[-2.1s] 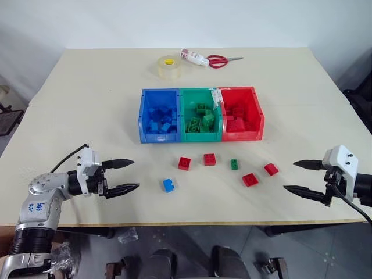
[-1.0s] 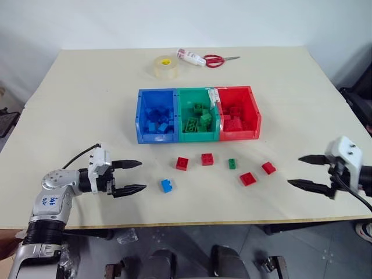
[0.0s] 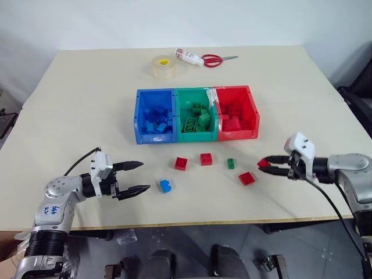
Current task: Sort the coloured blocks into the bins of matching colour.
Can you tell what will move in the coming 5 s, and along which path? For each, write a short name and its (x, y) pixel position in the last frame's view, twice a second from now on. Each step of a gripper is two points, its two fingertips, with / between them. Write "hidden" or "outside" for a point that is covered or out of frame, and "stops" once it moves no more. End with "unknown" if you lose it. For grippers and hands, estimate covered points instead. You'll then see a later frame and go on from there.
small red block: (264, 164) (234, 105) (232, 114) (232, 114) (235, 115) (235, 115) (232, 114) (230, 115) (235, 116) stops
square red block: (246, 178) (246, 178) (246, 178) (246, 179) (247, 179) (243, 162) (230, 103) (229, 108) (234, 109) stops
small green block: (231, 164) (231, 164) (230, 164) (231, 164) (232, 164) (232, 164) (230, 164) (228, 163) (231, 164) (231, 164) (228, 156)
left gripper: (144, 163)/(151, 186) (147, 163)/(154, 185) (149, 161)/(156, 184) (150, 163)/(155, 186) (150, 164)/(156, 187) (149, 168)/(156, 191) (150, 162)/(158, 186) (150, 162)/(157, 185) (148, 160)/(155, 183) (146, 159)/(155, 182) (146, 164)/(155, 187)
right gripper: (263, 159)/(258, 169) (238, 99)/(229, 109) (252, 107)/(240, 129) (286, 170)/(278, 193) (249, 165)/(245, 186) (240, 155)/(238, 168) (234, 95)/(224, 109) (251, 112)/(240, 133) (266, 145)/(259, 169) (241, 153)/(237, 174) (226, 148)/(225, 163)

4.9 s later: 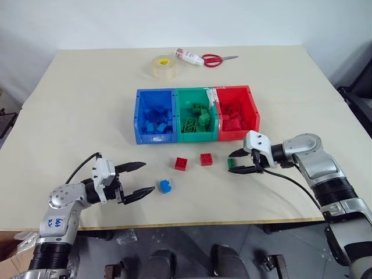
small green block: (231, 163) (216, 125) (202, 120) (189, 114) (181, 111) (183, 111) (181, 111) (180, 111) (178, 111) (182, 111) (182, 111)
square red block: (206, 159) (203, 159) (204, 159) (204, 159) (205, 159) (206, 159) (204, 158) (216, 123) (224, 105) stops
left gripper: (146, 164)/(155, 188) (146, 162)/(156, 186) (146, 161)/(156, 184) (147, 159)/(155, 182) (146, 159)/(154, 181) (144, 156)/(152, 181) (141, 160)/(151, 186) (147, 153)/(155, 179) (151, 151)/(159, 177) (153, 153)/(160, 179) (149, 156)/(156, 182)
right gripper: (228, 156)/(228, 170) (215, 119)/(213, 132) (238, 133)/(234, 150) (261, 146)/(255, 167) (270, 149)/(263, 173) (208, 148)/(204, 169) (204, 151)/(201, 163) (223, 115)/(215, 130) (240, 103)/(229, 124) (257, 133)/(249, 157) (248, 149)/(244, 174)

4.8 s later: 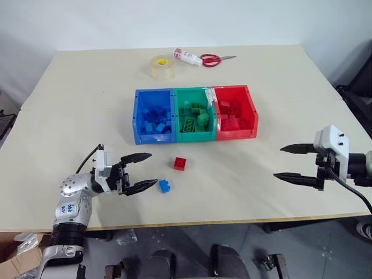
square red block: (180, 164) (181, 164) (179, 164) (187, 151) (226, 118) (237, 112) (241, 113) stops
blue block: (165, 187) (166, 186) (164, 187) (163, 187) (162, 187) (164, 187) (166, 186) (167, 186) (167, 185) (165, 156) (163, 127)
left gripper: (152, 155)/(158, 180) (145, 159)/(153, 184) (141, 163)/(152, 188) (146, 157)/(156, 182) (151, 156)/(160, 181) (153, 157)/(161, 182) (125, 180)/(134, 206) (144, 178)/(151, 204) (171, 171)/(175, 195) (166, 145)/(174, 168) (161, 119)/(174, 140)
right gripper: (280, 149)/(273, 174) (201, 148)/(199, 174) (177, 155)/(174, 174) (187, 144)/(184, 157) (232, 102)/(220, 119) (244, 118)/(234, 140) (255, 144)/(254, 169) (253, 149)/(252, 174) (248, 150)/(245, 176) (250, 148)/(246, 173) (252, 145)/(246, 171)

